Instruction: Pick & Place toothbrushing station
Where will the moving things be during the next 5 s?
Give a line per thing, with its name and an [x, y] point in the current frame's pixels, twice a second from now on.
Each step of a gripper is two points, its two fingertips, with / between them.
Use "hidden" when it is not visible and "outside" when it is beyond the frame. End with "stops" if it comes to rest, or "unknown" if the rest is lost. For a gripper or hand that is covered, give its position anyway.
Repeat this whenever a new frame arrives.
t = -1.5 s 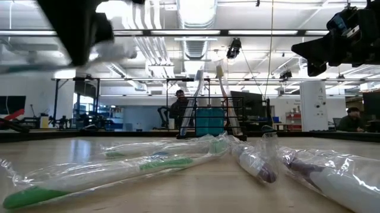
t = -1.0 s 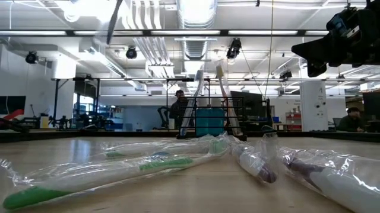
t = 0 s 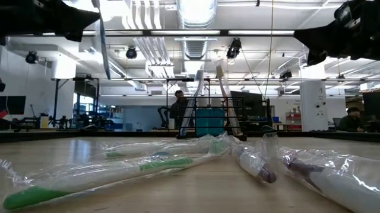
wrapped blue toothbrush: [102, 33] [100, 40] [99, 47] [98, 53] [134, 56] [170, 58] [192, 66] [191, 80] [190, 95] [189, 101] [188, 101]
robot's left gripper: [103, 22]/[103, 22] [94, 34]/[93, 34] [93, 41]/[93, 41] [94, 30]/[94, 30] outside [184, 23]/[184, 23] [193, 53]/[193, 53] [190, 71]/[190, 71] [192, 87]/[192, 87] [192, 89]/[192, 88] [189, 81]/[189, 77]
robot's right gripper: [294, 34]/[294, 34] [293, 37]/[293, 37] [293, 40]/[293, 40] [292, 39]/[292, 40] [290, 41]/[290, 41] stops

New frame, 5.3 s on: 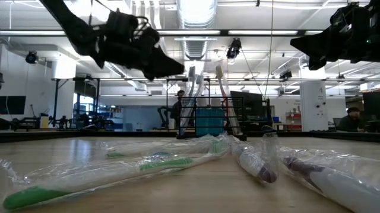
wrapped purple toothbrush: [332, 177] [332, 177] [332, 177] [332, 177] [332, 177] [332, 177] [332, 177] [332, 177] [332, 177] [335, 177] [331, 169]
wrapped purple toothbrush: [253, 161] [253, 161] [253, 161] [253, 161] [253, 161] [253, 161] [253, 161] [253, 161] [253, 161] [253, 160] [241, 161]
robot's left gripper: [181, 68]/[182, 64] [147, 30]/[147, 30] [122, 47]/[122, 46] [114, 63]/[114, 63] [115, 60]/[115, 60] [115, 63]/[115, 63] [116, 58]/[116, 58] [116, 58]/[116, 58] [116, 58]/[116, 58] [116, 60]/[116, 60] [116, 63]/[115, 62]
robot's right gripper: [290, 42]/[290, 42] [290, 43]/[290, 43] [290, 43]/[290, 43] [290, 43]/[290, 43] [291, 36]/[291, 36] [296, 16]/[296, 16] [278, 12]/[278, 12] [264, 2]/[266, 12] [261, 101]/[278, 110] [285, 149]/[299, 147] [309, 168]/[313, 161]

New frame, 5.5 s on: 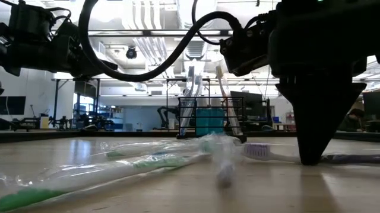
wrapped purple toothbrush: [325, 157] [280, 79] [262, 21] [276, 4] [275, 5] [274, 7] [251, 27] [229, 56] [228, 78] [227, 96] [231, 95]
robot's right gripper: [308, 164]/[307, 163] [247, 73]/[247, 73] outside outside [296, 20]/[296, 20] [293, 11]/[293, 11] [241, 16]/[241, 16] [229, 43]/[229, 43] [226, 67]/[226, 67] [221, 83]/[221, 83] [228, 81]/[228, 81]

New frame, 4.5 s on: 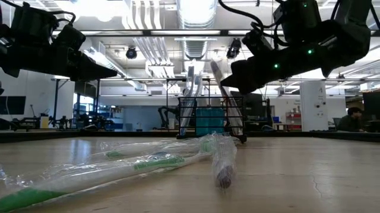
wrapped purple toothbrush: [224, 162] [224, 162] [224, 162] [224, 162] [224, 162] [224, 162] [224, 162] [224, 162] [224, 162] [231, 161] [266, 159]
robot's right gripper: [221, 83]/[221, 83] [228, 81]/[228, 81] [234, 87]/[234, 87] [226, 83]/[228, 83] [227, 72]/[234, 72] [244, 36]/[247, 39] outside [282, 2]/[282, 2] [219, 38]/[219, 39] [196, 125]/[196, 125] [248, 161]/[248, 161]

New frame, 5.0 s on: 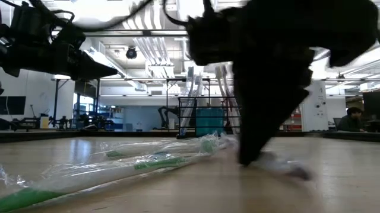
wrapped purple toothbrush: [266, 159] [304, 152] [304, 152] [305, 152] [296, 132] [272, 81] [248, 30] [253, 16] [277, 27] [302, 38] [284, 36]
robot's right gripper: [248, 161]/[248, 161] [272, 90]/[272, 90] [275, 89]/[278, 91] [266, 126]/[276, 127] [282, 166]/[286, 162] [277, 154]/[277, 153] [225, 42]/[225, 43] outside [299, 6]/[299, 6] [306, 26]/[305, 26] [303, 22]/[303, 23]

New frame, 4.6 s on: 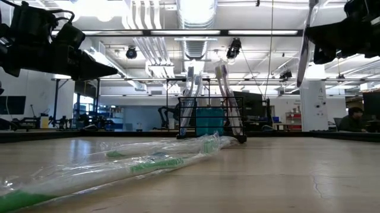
wrapped purple toothbrush: [306, 40] [278, 35] [249, 30] [231, 35] [229, 54] [228, 72] [228, 83] [229, 95] [230, 94] stops
robot's right gripper: [305, 31]/[305, 31] [299, 17]/[299, 17] outside [231, 27]/[231, 28] [230, 48]/[230, 48] [223, 71]/[223, 71] [226, 79]/[226, 80] [225, 89]/[225, 89] [226, 71]/[226, 75] [230, 55]/[230, 60] [225, 27]/[226, 30]

